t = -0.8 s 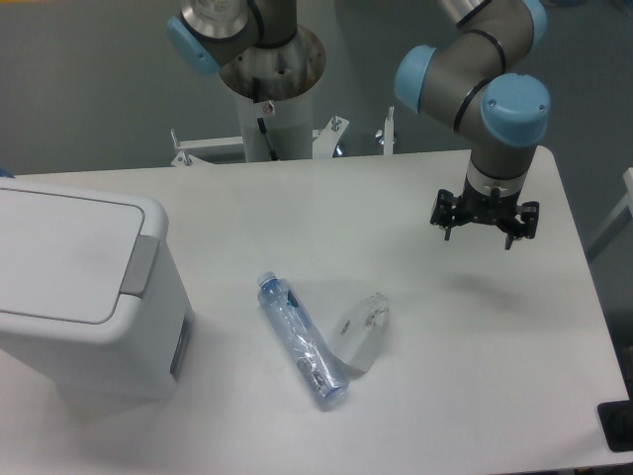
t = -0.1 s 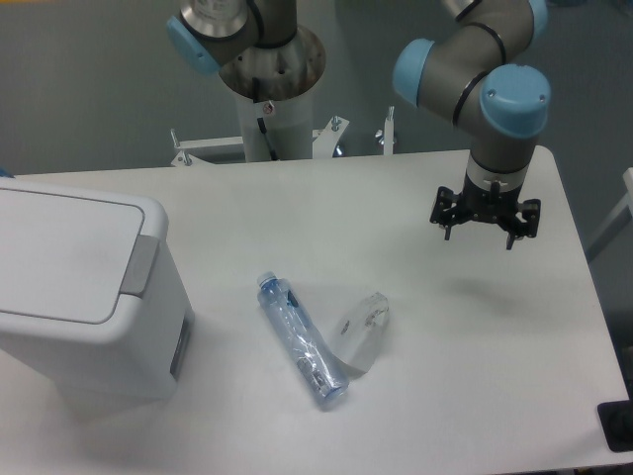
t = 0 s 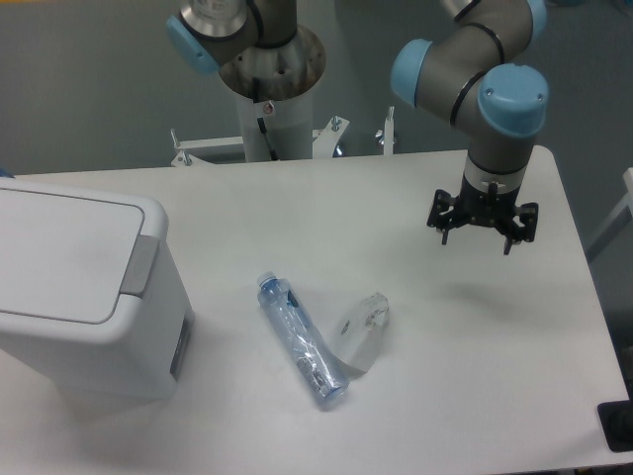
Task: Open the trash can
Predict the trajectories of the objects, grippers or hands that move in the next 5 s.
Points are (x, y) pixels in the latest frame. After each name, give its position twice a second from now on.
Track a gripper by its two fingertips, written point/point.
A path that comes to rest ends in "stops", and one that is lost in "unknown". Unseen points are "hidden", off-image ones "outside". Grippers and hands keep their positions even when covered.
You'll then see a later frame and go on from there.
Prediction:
gripper: (508, 244)/(450, 235) (494, 270)/(436, 266) (478, 298)/(416, 300) (431, 309)/(362, 312) (312, 302)/(235, 292) (258, 290)/(181, 281) (234, 285)/(159, 274) (235, 287)/(161, 277) (227, 286)/(154, 275) (225, 280)/(151, 269) (219, 283)/(145, 272)

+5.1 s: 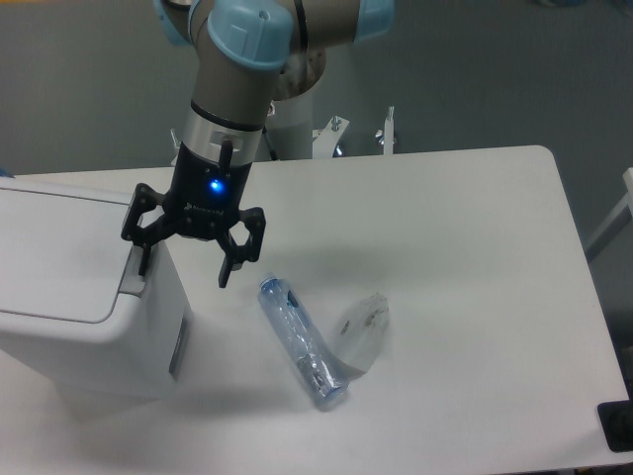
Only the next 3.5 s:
gripper: (219, 283)/(145, 272) (219, 283)/(145, 271) (219, 284)/(146, 272) (220, 285)/(146, 273) (220, 285)/(146, 274) (248, 282)/(169, 271) (395, 265)/(322, 263) (498, 250)/(433, 257)

